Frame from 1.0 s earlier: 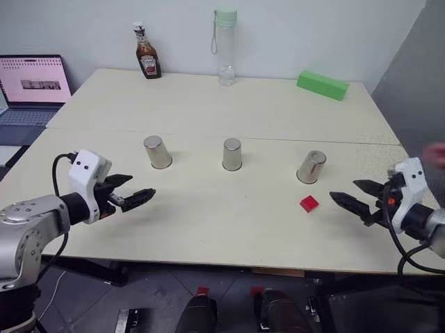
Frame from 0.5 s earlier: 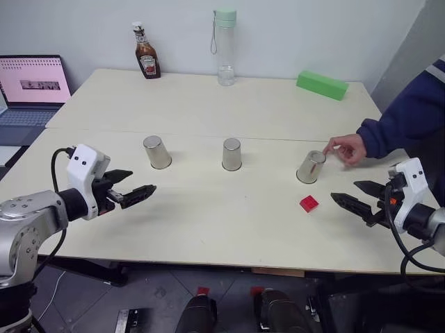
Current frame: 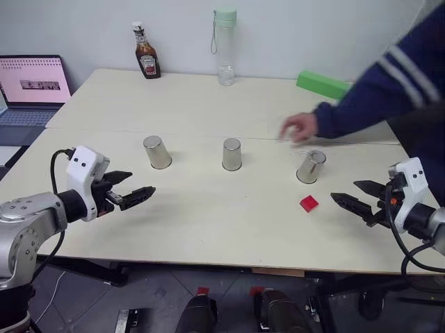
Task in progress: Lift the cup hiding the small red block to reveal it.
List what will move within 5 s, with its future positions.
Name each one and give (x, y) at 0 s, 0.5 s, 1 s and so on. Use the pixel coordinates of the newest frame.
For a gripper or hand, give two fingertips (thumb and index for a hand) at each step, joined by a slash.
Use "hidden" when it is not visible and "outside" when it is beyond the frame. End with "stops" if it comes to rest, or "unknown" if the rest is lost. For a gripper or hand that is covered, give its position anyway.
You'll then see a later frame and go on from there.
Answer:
steel cup: (232, 155) (232, 160) (232, 160) (232, 160) (235, 160) (265, 164) (313, 162) (318, 163) stops
steel cup: (311, 167) (311, 167) (315, 170) (319, 172) (310, 164) (280, 150) (234, 157) (238, 157) (238, 157) (230, 145) (220, 129)
small red block: (309, 203) (309, 203) (309, 203) (309, 203) hidden hidden hidden hidden hidden hidden (240, 162)
left gripper: (133, 173)/(156, 188) (131, 175)/(154, 189) (130, 174)/(153, 189) (131, 174)/(153, 189) (133, 173)/(156, 188) (133, 172)/(156, 187) (133, 171)/(156, 187) (162, 161)/(183, 178) (224, 160)/(243, 165) (222, 144)/(240, 148) (212, 128)/(231, 132)
right gripper: (353, 182)/(330, 194) (355, 182)/(332, 194) (355, 182)/(332, 194) (356, 181)/(332, 192) (356, 179)/(332, 190) (356, 178)/(332, 188) (356, 178)/(332, 189) (330, 178)/(311, 194) (325, 175)/(305, 190) (327, 172)/(307, 187) (330, 170)/(308, 184)
hand on the left: (292, 145)/(280, 137) (243, 170)/(221, 163) (299, 158)/(276, 157) (329, 181)/(302, 178) (322, 172)/(297, 166) (294, 154)/(271, 143) (250, 166)/(225, 142) (410, 128)/(404, 125) outside outside outside
hand on the right: outside outside outside (374, 154)/(369, 169) (268, 115)/(263, 135) (275, 156)/(253, 168) (325, 162)/(303, 173) outside outside outside outside

